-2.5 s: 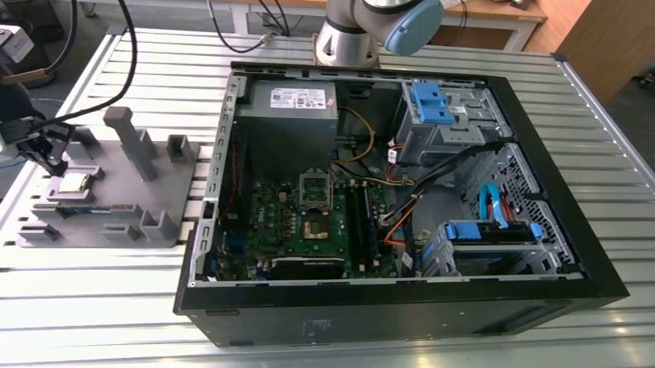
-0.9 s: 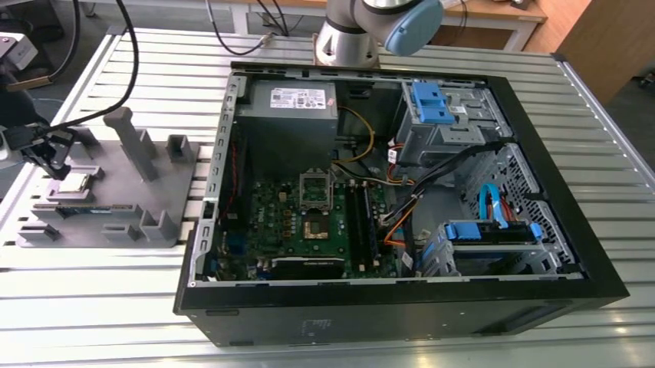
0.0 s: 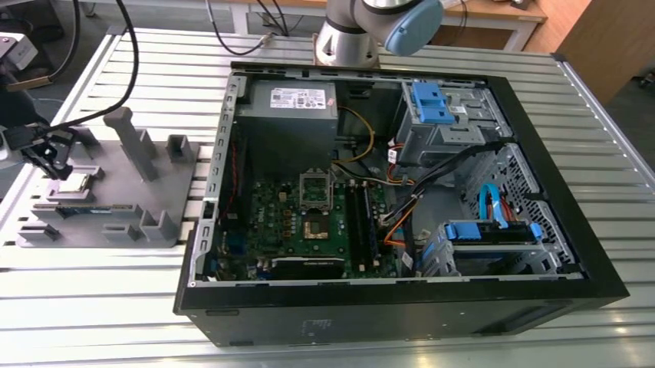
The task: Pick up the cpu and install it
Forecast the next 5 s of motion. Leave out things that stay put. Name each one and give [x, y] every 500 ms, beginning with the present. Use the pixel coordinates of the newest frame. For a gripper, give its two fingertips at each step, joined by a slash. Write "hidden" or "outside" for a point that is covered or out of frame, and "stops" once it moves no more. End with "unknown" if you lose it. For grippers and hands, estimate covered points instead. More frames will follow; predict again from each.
gripper: [69, 202]/[64, 202] [75, 201]/[57, 201] [80, 201]/[51, 201] [80, 201]/[51, 201] [80, 201]/[51, 201] [81, 201]/[51, 201] [84, 203]/[54, 203] [87, 205]/[58, 204] stops

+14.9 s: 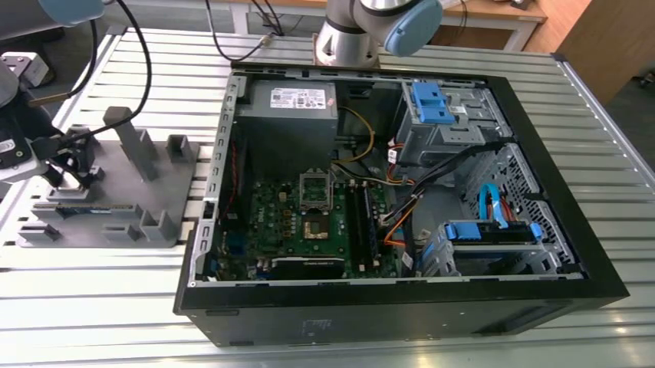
silver square CPU chip: [72, 180] [72, 180] [71, 179] [70, 178] [68, 176] [67, 175] [66, 175] [66, 173] [64, 171] [61, 167] [60, 167]
gripper: [90, 208]/[65, 210] [90, 208]/[65, 209] [90, 208]/[65, 209] [88, 206]/[63, 207] [85, 203]/[60, 204] [85, 202]/[59, 204] [84, 202]/[59, 203] [84, 201]/[58, 202] [82, 199]/[56, 200] stops

